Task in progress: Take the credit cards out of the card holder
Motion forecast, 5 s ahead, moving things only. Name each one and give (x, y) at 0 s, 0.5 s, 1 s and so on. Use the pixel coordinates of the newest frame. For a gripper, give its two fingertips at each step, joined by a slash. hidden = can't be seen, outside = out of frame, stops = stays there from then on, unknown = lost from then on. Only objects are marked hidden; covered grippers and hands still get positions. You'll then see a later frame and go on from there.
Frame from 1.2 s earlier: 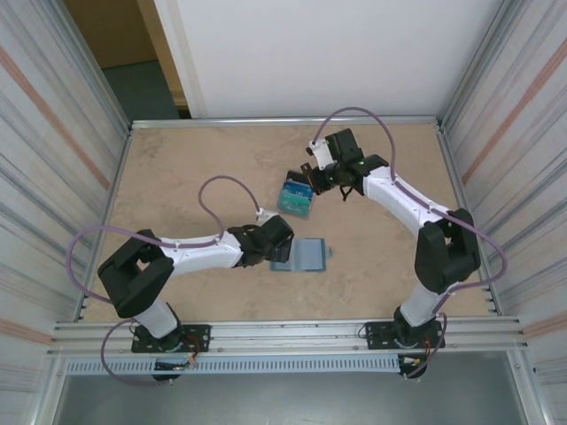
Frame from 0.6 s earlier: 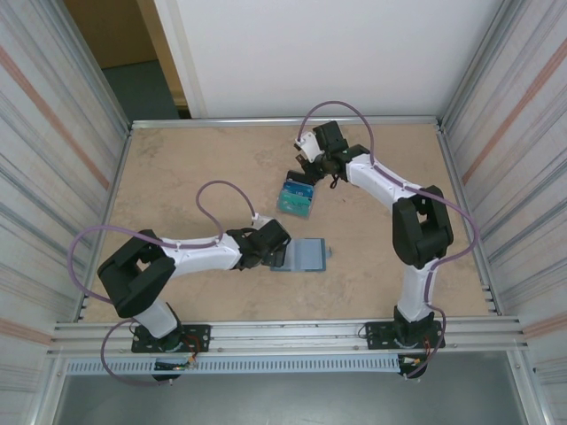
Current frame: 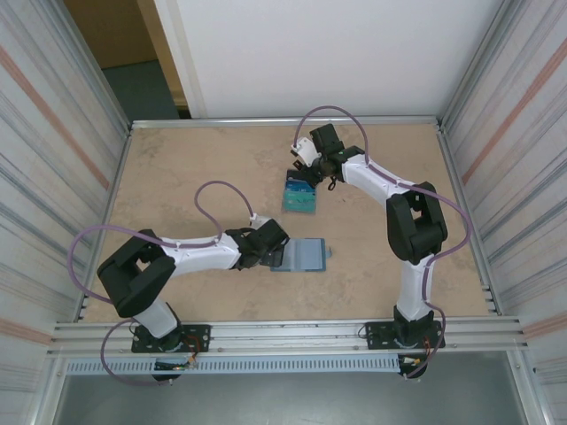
robot's left gripper: (246, 243)/(276, 249) (245, 244)/(275, 249) (244, 243)/(274, 248) (244, 243)/(274, 248) (244, 242)/(275, 247) (244, 242)/(275, 247) (241, 237)/(272, 241) (222, 236)/(253, 236) (195, 231)/(227, 226) (176, 221)/(210, 215) (161, 218)/(195, 211)
robot's right gripper: (307, 169)/(308, 168) (303, 173)/(304, 172) (301, 180)/(305, 176) (304, 178)/(309, 172) (304, 175)/(308, 171) (302, 172)/(307, 166) (306, 166)/(313, 160) (331, 170)/(342, 164) (354, 191)/(384, 186) (376, 202)/(412, 203) (399, 205)/(435, 216)

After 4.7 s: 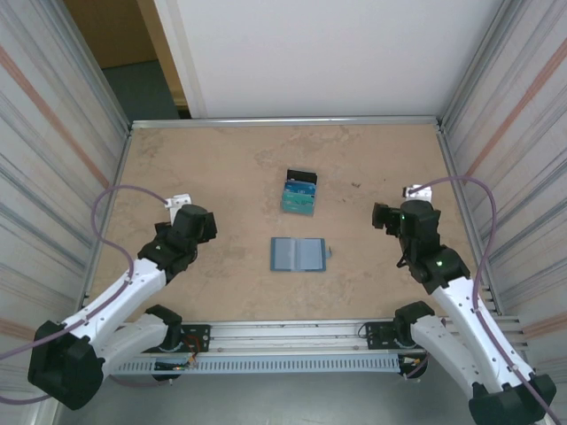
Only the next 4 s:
robot's left gripper: (169, 221)/(202, 214) (158, 217)/(192, 210) (155, 209)/(189, 204) (161, 204)/(194, 202) (170, 202)/(201, 203) (167, 192)/(198, 192) stops
robot's right gripper: (386, 202)/(422, 207) (403, 207)/(437, 220) (405, 205)/(438, 219) (404, 204)/(436, 218) (401, 203)/(433, 217) (402, 201)/(433, 214) (405, 196)/(435, 209) (400, 196)/(428, 208) (380, 196)/(409, 200)

